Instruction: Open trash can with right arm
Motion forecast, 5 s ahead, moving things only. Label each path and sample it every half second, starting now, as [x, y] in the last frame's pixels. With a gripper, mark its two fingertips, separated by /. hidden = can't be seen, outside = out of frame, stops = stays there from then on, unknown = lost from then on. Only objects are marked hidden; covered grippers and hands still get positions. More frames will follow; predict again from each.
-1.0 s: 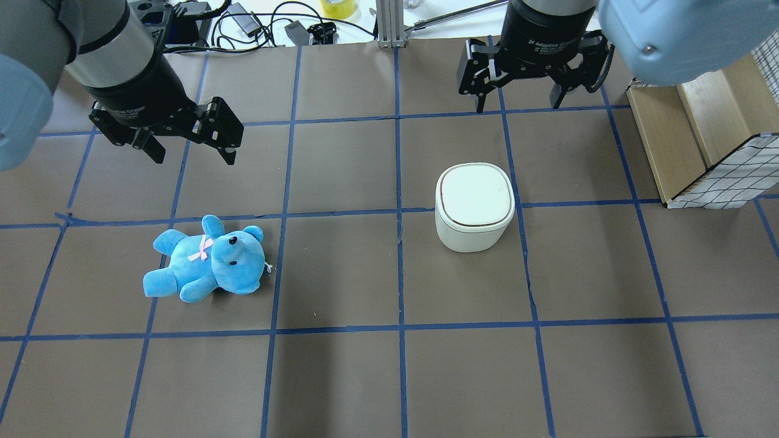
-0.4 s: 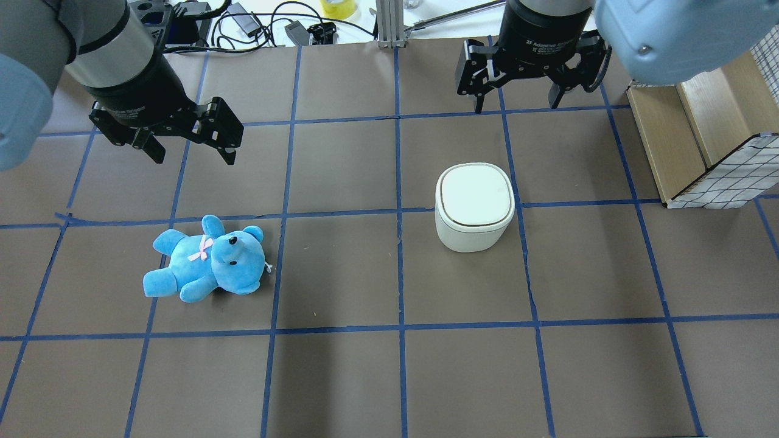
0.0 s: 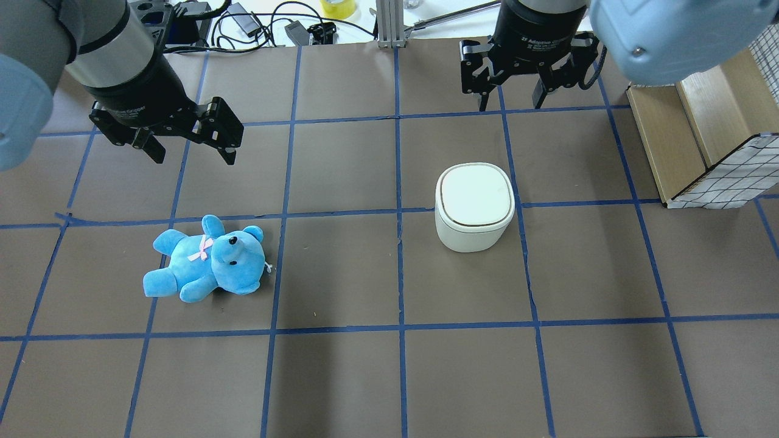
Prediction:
robot's right gripper: [479, 105]/[540, 102] [494, 128]/[496, 128] [487, 175]/[487, 175] [484, 198]/[484, 198] [486, 179]/[487, 179] [484, 185]/[484, 185] [482, 195]/[482, 195] [483, 195]/[483, 195] [481, 128]/[515, 128] [477, 87]/[547, 85] [478, 89]/[548, 87]

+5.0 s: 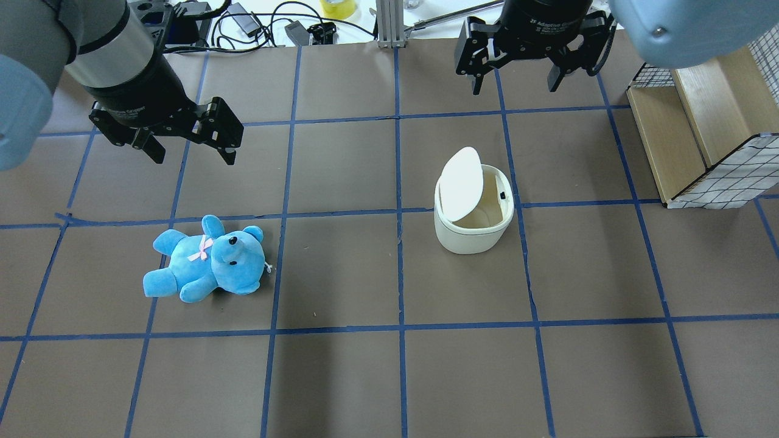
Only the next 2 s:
robot's right gripper: [478, 89]/[548, 87] [475, 91]/[545, 88] [467, 102]/[527, 101] [449, 151]/[456, 151] [451, 161]/[451, 161]

